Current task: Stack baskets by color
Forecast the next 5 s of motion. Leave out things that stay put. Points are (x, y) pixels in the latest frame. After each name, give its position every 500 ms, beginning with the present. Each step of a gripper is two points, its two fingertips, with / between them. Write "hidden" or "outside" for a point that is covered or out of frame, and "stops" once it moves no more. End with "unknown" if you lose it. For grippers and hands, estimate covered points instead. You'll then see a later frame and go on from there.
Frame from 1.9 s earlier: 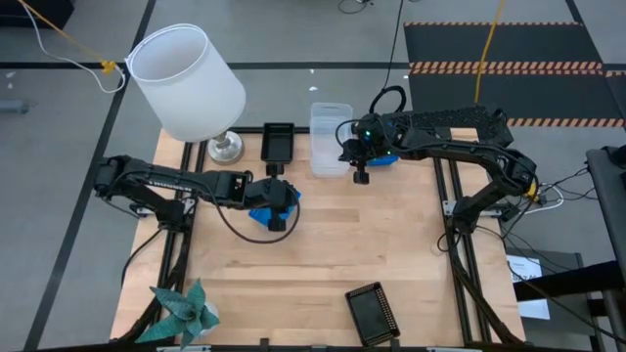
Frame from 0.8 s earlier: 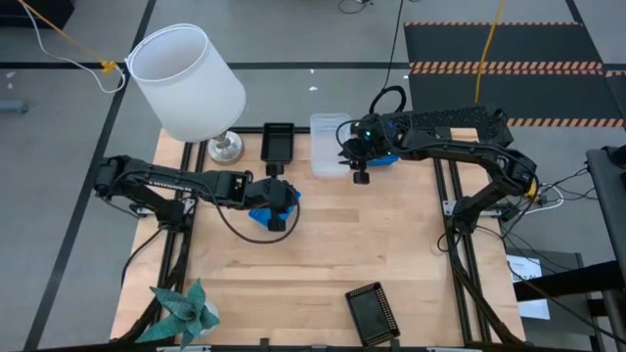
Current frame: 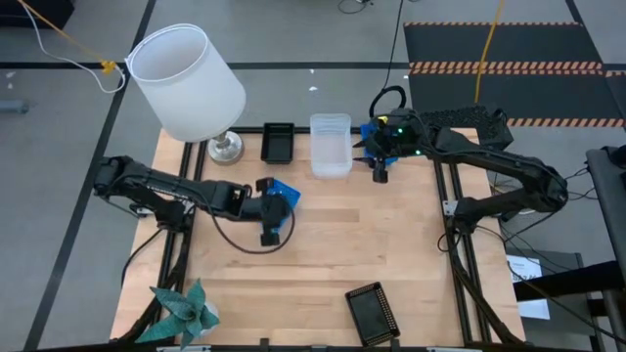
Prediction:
blue plastic basket: (277, 203) (278, 201) (278, 202) (285, 196) (292, 186) (296, 175) (298, 170) (297, 171) (296, 171) (312, 169) (346, 149)
robot's left gripper: (287, 209)/(287, 216) (271, 219)/(271, 228) (269, 220)/(268, 230) (272, 222)/(272, 224) (293, 204)/(294, 205) (297, 194)/(298, 195) (300, 192)/(300, 193) (307, 196)/(307, 197) (309, 199)/(310, 204) (297, 188)/(301, 201) (290, 189)/(293, 202)
robot's right gripper: (352, 157)/(353, 146) (357, 161)/(358, 150) (354, 174)/(353, 163) (345, 177)/(344, 165) (334, 182)/(335, 169) (312, 203)/(311, 189) (308, 198)/(308, 187) (309, 196)/(309, 190) (309, 194)/(309, 193) (325, 192)/(324, 192) (359, 172)/(359, 172)

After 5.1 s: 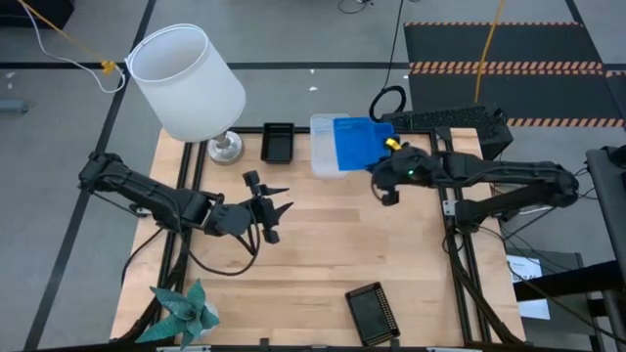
blue plastic basket: (354, 144) (368, 133) (372, 133) (377, 134) (380, 136) (379, 139) (379, 140) (379, 142) stops
robot's right gripper: (365, 168)/(365, 167) (376, 155)/(376, 154) (383, 147)/(383, 146) (388, 146)/(388, 146) (387, 150)/(387, 150) (387, 153)/(387, 153) (387, 155)/(387, 154) (387, 156)/(387, 153) (386, 156)/(387, 150) (386, 155)/(386, 148) (386, 140)/(390, 130)

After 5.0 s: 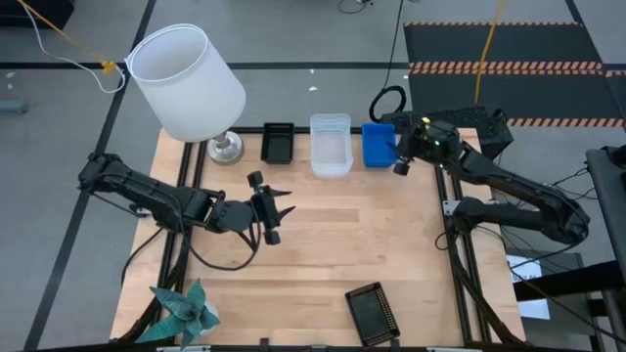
black plastic basket: (372, 314) (372, 314) (372, 314) (372, 314) (372, 314) (373, 309) (373, 304) (368, 290) (364, 280) (364, 280) (346, 262)
robot's left gripper: (293, 193)/(296, 206) (302, 203)/(304, 217) (343, 246)/(341, 260) (351, 287)/(343, 297) (354, 303)/(344, 311) (352, 303)/(346, 307) (349, 298)/(348, 299) (340, 286)/(339, 286) (345, 277)/(338, 283) (345, 280)/(342, 282) (328, 267)/(328, 267)
robot's right gripper: (386, 140)/(390, 130) (383, 143)/(388, 132) (379, 149)/(384, 138) (378, 153)/(382, 142) (378, 151)/(382, 140) (377, 151)/(382, 140) (377, 151)/(382, 140) (374, 157)/(378, 145) (369, 162)/(372, 151) (369, 162)/(372, 151) (368, 192)/(368, 179)

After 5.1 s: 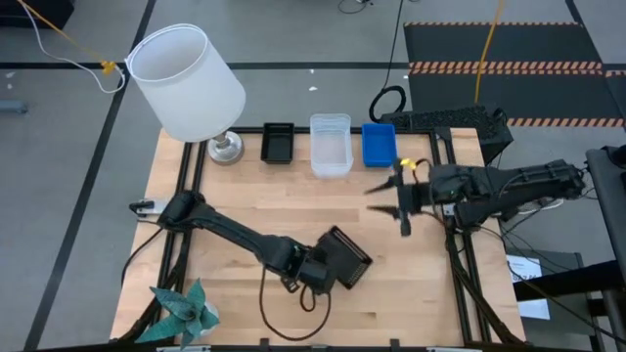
black plastic basket: (341, 257) (332, 247) (322, 236) (313, 226) (315, 226) (319, 221) (322, 198) (325, 175) (322, 168) stops
robot's left gripper: (322, 263)/(321, 263) (299, 244)/(298, 245) (290, 230)/(290, 230) (294, 230)/(294, 230) (296, 229)/(295, 230) (301, 215)/(300, 222) (301, 205)/(302, 222) (306, 201)/(308, 219) (317, 199)/(318, 215) (321, 191)/(323, 206) (322, 197)/(322, 201)
robot's right gripper: (367, 205)/(366, 192) (358, 250)/(353, 239) (339, 251)/(336, 239) (333, 246)/(329, 236) (334, 240)/(332, 236) (334, 236)/(333, 236) (336, 221)/(335, 220) (333, 194)/(333, 194) (326, 192)/(326, 192) stops

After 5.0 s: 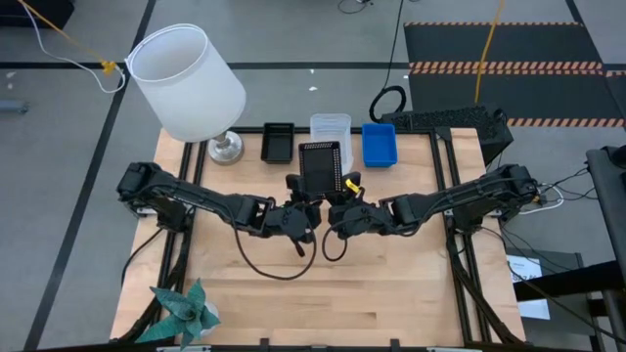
black plastic basket: (320, 170) (318, 174) (312, 176) (306, 164) (297, 150) (292, 146) (287, 142) (283, 140) (282, 142) stops
robot's left gripper: (322, 197)/(322, 201) (319, 199)/(319, 200) (313, 203)/(313, 204) (302, 188)/(302, 189) (292, 172)/(292, 172) (288, 168)/(288, 169) (284, 161)/(284, 161) (280, 155)/(279, 156) (280, 164)/(280, 164) (279, 163)/(279, 164) (276, 158)/(276, 159)
robot's right gripper: (326, 193)/(326, 192) (324, 204)/(324, 199) (328, 220)/(327, 207) (361, 224)/(361, 210) (375, 219)/(375, 205) stops

